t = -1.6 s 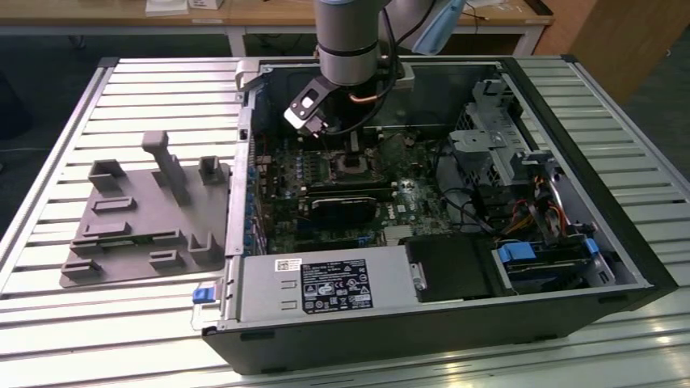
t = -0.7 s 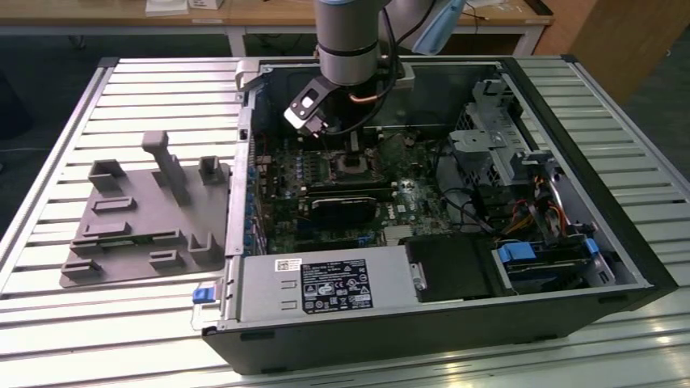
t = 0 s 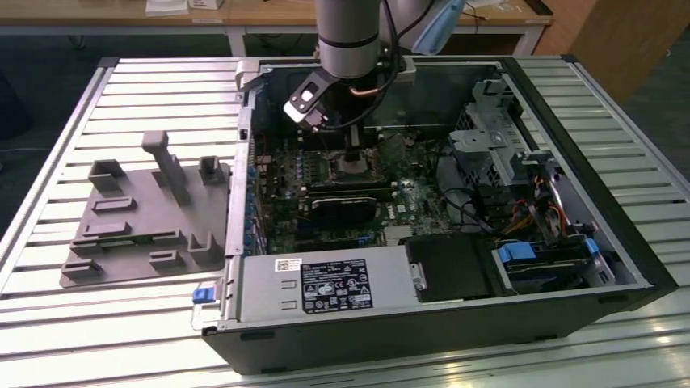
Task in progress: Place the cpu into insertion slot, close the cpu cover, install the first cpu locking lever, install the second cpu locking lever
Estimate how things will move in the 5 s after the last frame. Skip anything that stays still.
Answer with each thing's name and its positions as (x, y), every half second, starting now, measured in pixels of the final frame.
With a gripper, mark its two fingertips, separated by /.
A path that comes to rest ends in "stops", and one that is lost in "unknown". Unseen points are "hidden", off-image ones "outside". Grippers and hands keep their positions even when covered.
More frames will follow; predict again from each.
gripper: (352, 162)/(352, 162) (353, 157)/(353, 157) (354, 150)/(354, 150) (354, 148)/(354, 148) (354, 148)/(354, 148) (354, 148)/(354, 148) (354, 146)/(354, 146) (354, 145)/(354, 145) (355, 145)/(355, 145) (359, 145)/(359, 145) (365, 145)/(365, 145)

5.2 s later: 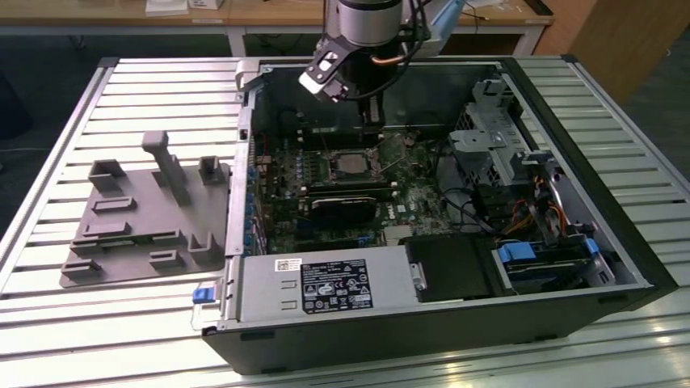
gripper: (368, 145)/(368, 145) (375, 145)/(375, 145) (382, 144)/(382, 144) (389, 144)/(389, 144) (395, 144)/(395, 144) (401, 143)/(401, 143) (407, 143)/(407, 143) (413, 143)/(413, 143) (415, 144)/(415, 144) (414, 147)/(414, 147) (413, 151)/(413, 151)

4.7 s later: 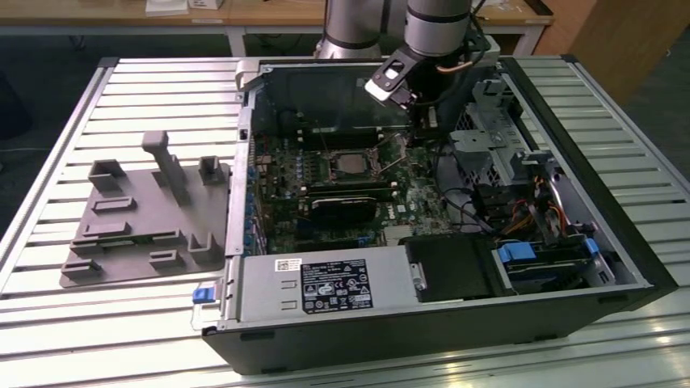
gripper: (414, 149)/(413, 149) (412, 152)/(412, 152) (412, 152)/(412, 152) (410, 152)/(410, 152) (407, 152)/(407, 152) (404, 152)/(404, 152) (400, 153)/(400, 153) (396, 153)/(396, 153) (394, 153)/(394, 153) stops

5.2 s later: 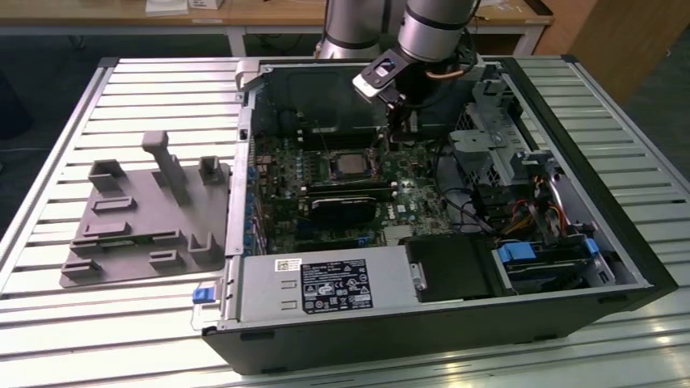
metal CPU locking lever: (382, 161) (379, 160) (376, 160) (374, 160) (373, 160) (372, 160) (370, 160) (369, 160) stops
gripper: (388, 153)/(388, 153) (383, 153)/(383, 153) (379, 154)/(379, 153) (376, 154)/(376, 154) (375, 154)/(375, 154) (375, 155)/(375, 155) (373, 156)/(373, 156) (371, 156)/(371, 156) (367, 158)/(367, 158) (361, 159)/(361, 159) (355, 159)/(355, 159)

